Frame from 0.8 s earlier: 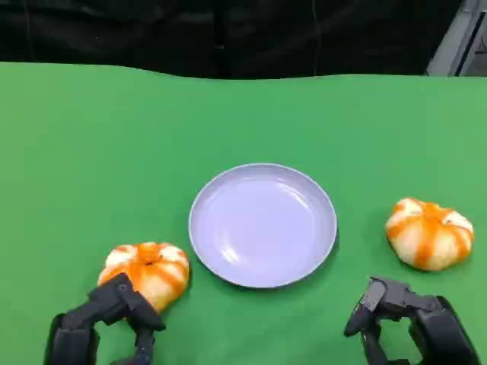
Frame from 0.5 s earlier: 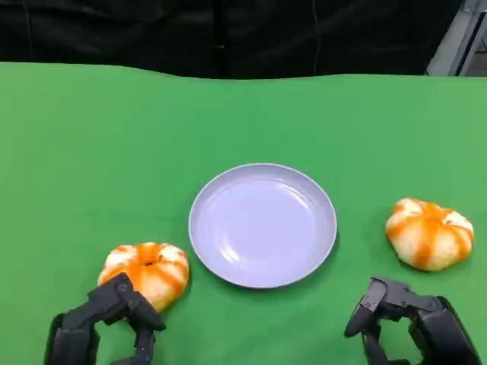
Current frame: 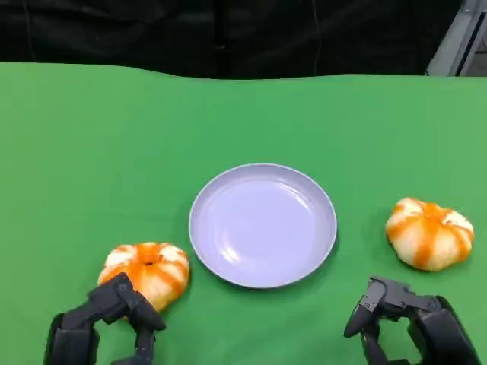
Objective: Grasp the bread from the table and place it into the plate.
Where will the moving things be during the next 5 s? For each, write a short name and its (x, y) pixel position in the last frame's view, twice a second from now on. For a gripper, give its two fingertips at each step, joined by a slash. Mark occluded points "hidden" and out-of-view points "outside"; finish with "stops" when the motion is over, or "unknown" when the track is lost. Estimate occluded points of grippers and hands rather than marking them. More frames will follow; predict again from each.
orange-striped bread roll: (144, 279) (144, 279) (144, 279) (144, 279) (143, 280) (142, 280) (140, 274) (145, 259) (181, 222) (214, 204) (236, 209)
left gripper: (141, 313)/(165, 328) (167, 310)/(179, 300) (169, 323)/(177, 261) (167, 325)/(175, 237) (155, 327)/(160, 255) (148, 321)/(157, 258) (143, 312)/(156, 257) (144, 298)/(159, 248) (177, 261)/(194, 211) (209, 242)/(225, 193) (232, 246)/(249, 193)

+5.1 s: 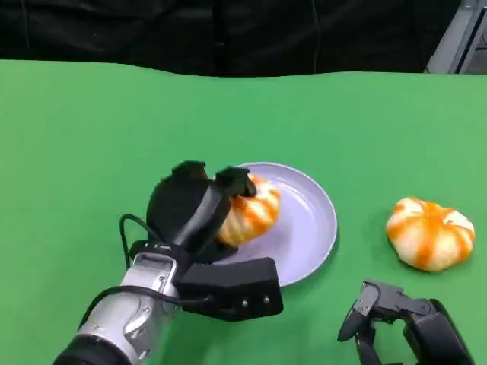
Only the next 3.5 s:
orange-striped bread roll: (240, 211) (244, 221) (247, 231) stops
left gripper: (237, 248)/(254, 193) (238, 264)/(244, 185) (240, 280)/(233, 176) (212, 298)/(211, 200) (179, 297)/(189, 250) (150, 291)/(175, 282) (146, 290)/(173, 287) (146, 290)/(172, 287)

